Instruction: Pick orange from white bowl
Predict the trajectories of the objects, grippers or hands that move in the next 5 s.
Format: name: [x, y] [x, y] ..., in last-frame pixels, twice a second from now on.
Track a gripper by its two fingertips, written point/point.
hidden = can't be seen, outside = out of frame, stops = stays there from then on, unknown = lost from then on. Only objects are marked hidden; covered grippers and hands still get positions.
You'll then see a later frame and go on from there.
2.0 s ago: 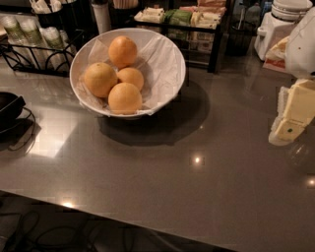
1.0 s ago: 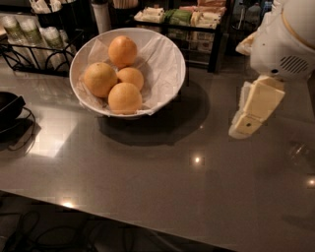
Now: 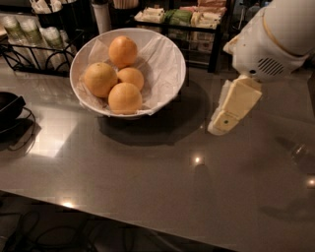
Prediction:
robot gripper with cream fingers: [213, 131]/[225, 49] [189, 126]/[214, 54] [180, 125]/[209, 56] [160, 120]/[198, 61] [146, 116]/[189, 62] [132, 111]/[176, 62] [110, 105]/[157, 64] [106, 105]/[149, 70] [108, 103]/[145, 73] [113, 99]/[142, 77] [117, 96]/[139, 80]

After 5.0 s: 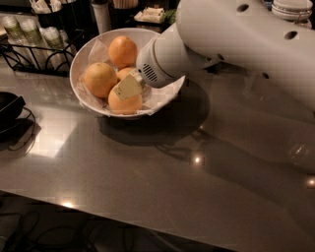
robot gripper with cream fingers: [117, 96]/[139, 80] [118, 96]/[138, 80] [112, 100]/[142, 77] [110, 101]/[141, 78] [106, 102]/[138, 80] [105, 103]/[139, 80] [107, 104]/[140, 82] [108, 107]/[140, 86] [109, 109]/[139, 89] [110, 110]/[139, 92] [110, 111]/[139, 93]

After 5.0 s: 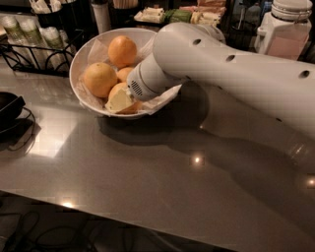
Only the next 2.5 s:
orange: [125, 99] [125, 99] [125, 99] [126, 98] [137, 90] [147, 81]
orange: [100, 80] [100, 80] [100, 80] [101, 80] [112, 89] [123, 97]
robot gripper with cream fingers: [110, 111]/[139, 93] [110, 111]/[138, 93] [110, 111]/[138, 93] [111, 110]/[139, 93] [121, 101]/[150, 83] [131, 93]/[160, 74]

